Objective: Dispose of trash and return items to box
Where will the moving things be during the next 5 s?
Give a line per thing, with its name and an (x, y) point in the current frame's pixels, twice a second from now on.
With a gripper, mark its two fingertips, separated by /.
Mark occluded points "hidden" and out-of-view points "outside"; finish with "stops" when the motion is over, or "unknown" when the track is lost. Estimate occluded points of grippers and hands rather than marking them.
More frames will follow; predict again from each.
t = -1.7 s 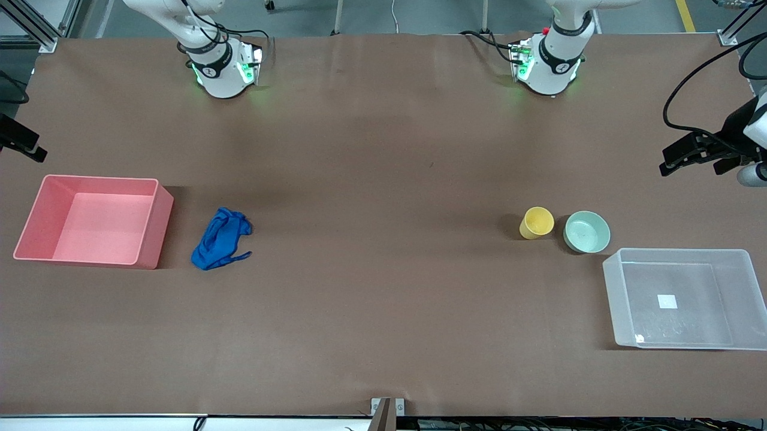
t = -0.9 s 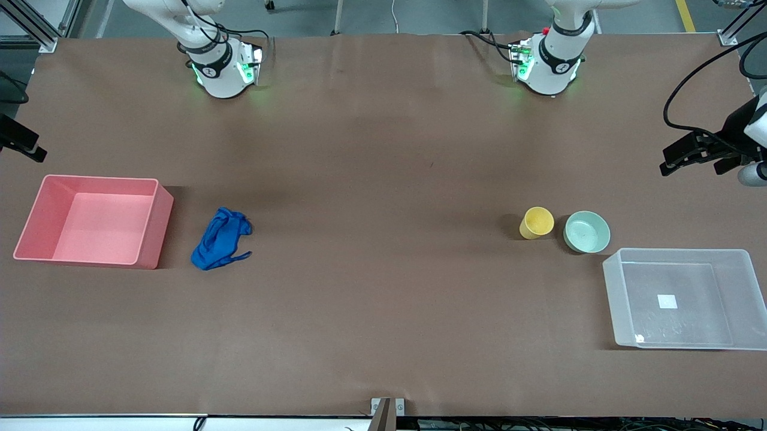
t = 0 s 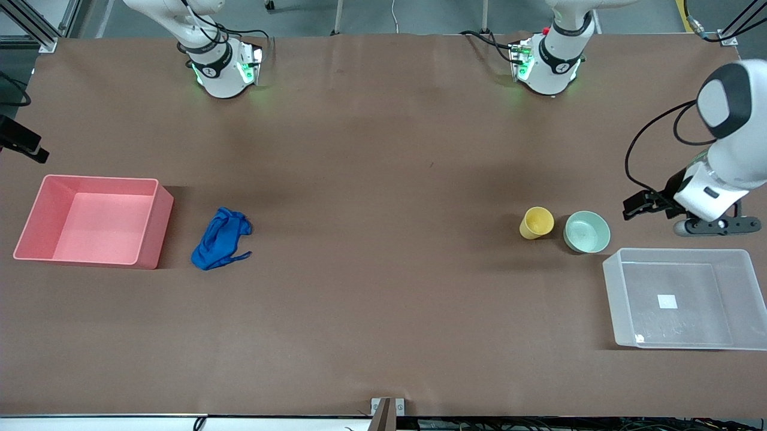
blue cloth: (221, 239) (221, 239) (221, 239) (221, 239) (212, 234) (196, 225) (164, 226) (135, 230) (114, 232) stops
mint green bowl: (586, 232) (586, 232) (586, 232) (586, 232) (584, 235) (581, 239) (612, 257) (646, 277) (669, 293) (667, 298) (660, 297)
robot's left gripper: (626, 217)/(665, 215) (612, 233)/(646, 232) (600, 243)/(631, 241) (590, 245)/(617, 243) (590, 240)/(601, 239) (596, 241)/(598, 241) (605, 240)/(607, 240) (663, 265)/(665, 265) (695, 302)/(697, 302) (688, 312)/(690, 312) (677, 296)/(679, 296)
robot's right gripper: outside/(44, 158) (85, 212)/(125, 216) (176, 239)/(209, 241) (199, 242)/(226, 244) (215, 244)/(220, 244) (185, 229)/(189, 229) (78, 203)/(82, 204) (82, 216)/(86, 216) (89, 233)/(106, 232) (48, 206)/(90, 211) outside/(36, 157)

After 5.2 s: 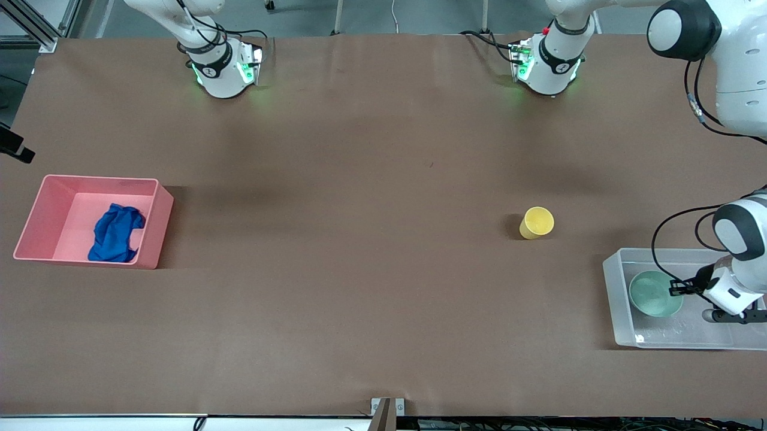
yellow cup: (537, 223) (537, 223) (537, 223) (537, 223) (537, 223) (576, 240) (629, 264) (674, 287) (657, 294) stops
robot's left gripper: (671, 293)/(675, 293) (680, 288)/(707, 290) (588, 242)/(625, 246) (544, 223)/(576, 229) (538, 229)/(553, 233) (560, 242)/(561, 242) (666, 270)/(667, 270) (683, 293)/(684, 293) (670, 298)/(682, 301) (685, 276)/(725, 284) (645, 225)/(692, 229)

